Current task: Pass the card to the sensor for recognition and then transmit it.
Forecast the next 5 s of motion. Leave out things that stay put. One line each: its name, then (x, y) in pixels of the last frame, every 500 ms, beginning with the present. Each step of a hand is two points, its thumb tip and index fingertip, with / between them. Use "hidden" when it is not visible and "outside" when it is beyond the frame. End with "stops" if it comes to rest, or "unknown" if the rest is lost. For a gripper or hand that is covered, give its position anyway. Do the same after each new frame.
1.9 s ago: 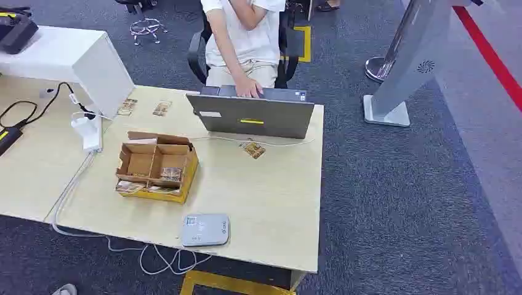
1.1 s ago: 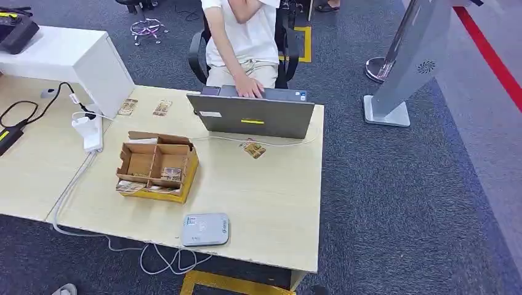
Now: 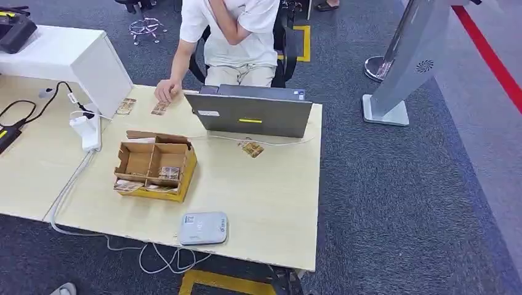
gold patterned card: (161, 108) (164, 104) (174, 92) (153, 86) (123, 91) (132, 98) (155, 89) (175, 79) (211, 99) hidden hidden
human hand on the left: (175, 95)/(168, 103) (181, 94)/(168, 103) (178, 83)/(172, 88) (158, 80)/(150, 84) (133, 86)/(128, 93) (143, 93)/(140, 104) (164, 87)/(159, 95) (182, 81)/(175, 87) (187, 85)/(181, 94) (185, 88)/(180, 99) (186, 88)/(182, 99)
left robot hand: outside outside outside (6, 190)/(0, 175) (57, 155)/(22, 133) (117, 112)/(91, 91) (150, 92)/(145, 76) (176, 84)/(173, 71) (212, 103)/(213, 90) (216, 147)/(216, 135) (193, 197)/(191, 186)
right robot hand: (273, 287)/(269, 266) (268, 282)/(259, 265) (266, 282)/(257, 265) (265, 281)/(256, 264) (263, 279)/(254, 262) (261, 279)/(252, 262) (260, 280)/(249, 262) (259, 280)/(248, 263) (256, 284)/(245, 265) outside outside

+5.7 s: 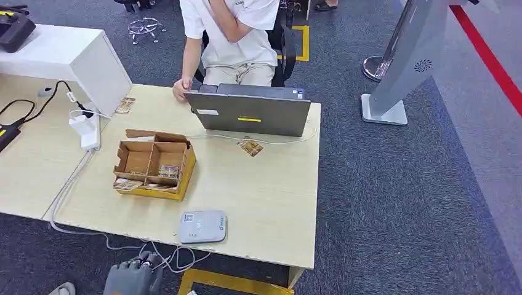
gold patterned card: hidden hidden hidden hidden (179, 203) (148, 137) (122, 71) (133, 65) (150, 81) (163, 98) (169, 105)
human hand on the left: (187, 88)/(184, 100) (187, 88)/(184, 100) (187, 88)/(184, 100) (187, 88)/(184, 100) (188, 88)/(185, 100) (188, 88)/(184, 100) (145, 64)/(144, 76) (132, 59)/(127, 64) (150, 77)/(141, 78) (164, 94)/(154, 96) (170, 101)/(160, 103)
left robot hand: (161, 267)/(157, 258) (172, 256)/(170, 246) (184, 244)/(183, 235) (196, 233)/(197, 223) (186, 216)/(187, 205) (152, 142)/(152, 130) (123, 76)/(122, 65) (126, 70)/(128, 42) (144, 101)/(149, 61) (166, 139)/(171, 96) (171, 174)/(180, 130)

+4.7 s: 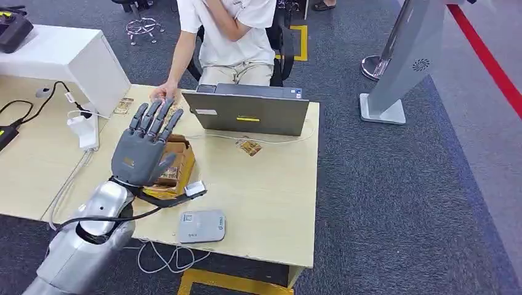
gold patterned card: hidden (129, 186) (129, 186) hidden hidden hidden hidden hidden (170, 164) (165, 86) (155, 98)
human hand on the left: (170, 100)/(159, 103) (171, 101)/(160, 103) (172, 101)/(161, 103) (172, 102)/(161, 104) (172, 102)/(162, 106) (169, 101)/(161, 106) (167, 100)/(159, 105) (166, 96)/(159, 100) (166, 91)/(159, 94) (165, 81)/(167, 93) (155, 94)/(152, 103)
left robot hand: (175, 155)/(180, 111) (169, 187)/(179, 143) (163, 202)/(176, 159) (154, 202)/(166, 159) (151, 199)/(163, 157) (154, 198)/(165, 161) (155, 190)/(158, 173) (157, 180)/(159, 169) (160, 171)/(162, 161) (153, 97)/(155, 87) (169, 115)/(174, 91)

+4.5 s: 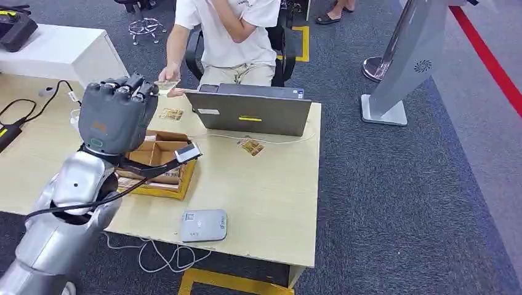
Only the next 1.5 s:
gold patterned card: (165, 86) (155, 98) (146, 110) (140, 117)
human hand on the left: (165, 81)/(167, 93) (155, 94)/(152, 103) (145, 107)/(136, 112) (139, 115)/(127, 118)
left robot hand: (153, 97)/(155, 87) (169, 115)/(174, 91) (185, 133)/(193, 95) (194, 144)/(205, 98)

